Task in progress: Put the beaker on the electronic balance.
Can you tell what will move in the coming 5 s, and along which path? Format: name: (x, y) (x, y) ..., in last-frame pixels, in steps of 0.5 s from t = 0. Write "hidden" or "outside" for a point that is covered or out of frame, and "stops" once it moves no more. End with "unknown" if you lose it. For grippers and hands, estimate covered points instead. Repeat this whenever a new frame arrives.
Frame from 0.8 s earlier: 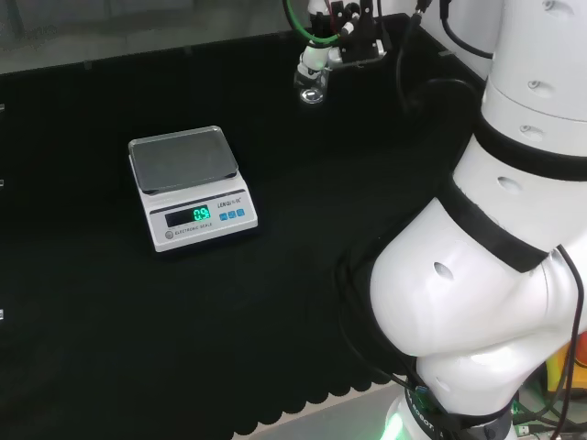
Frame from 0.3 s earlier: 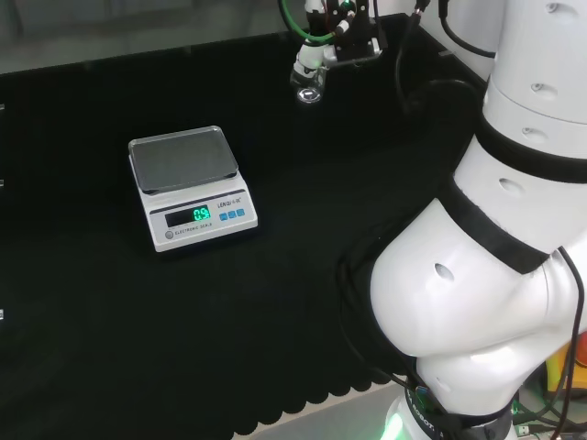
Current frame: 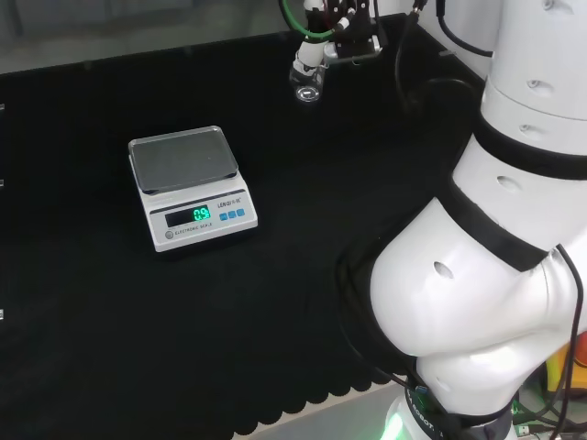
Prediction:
clear glass beaker: (307, 81) (286, 80) (254, 89) (221, 99) (201, 114) (194, 122) (189, 129) (182, 132) (181, 138) (181, 141) (182, 143)
robot's hand: (307, 72) (284, 71) (253, 79) (216, 91) (196, 107) (188, 115) (183, 121) (177, 127) (174, 132) (177, 139) (177, 141)

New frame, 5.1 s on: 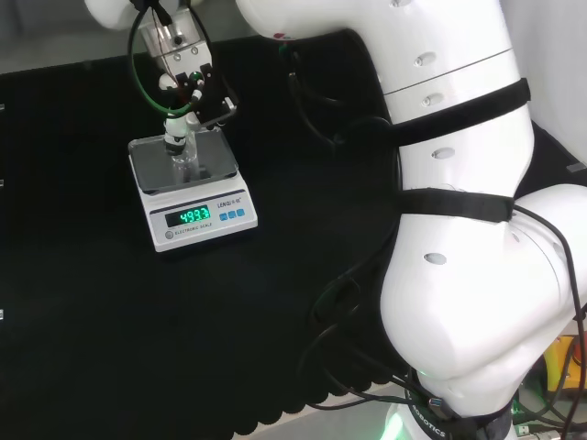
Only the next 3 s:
robot's hand: (184, 141) (183, 143) (179, 140) (175, 135) (174, 135) (170, 124) (177, 103)

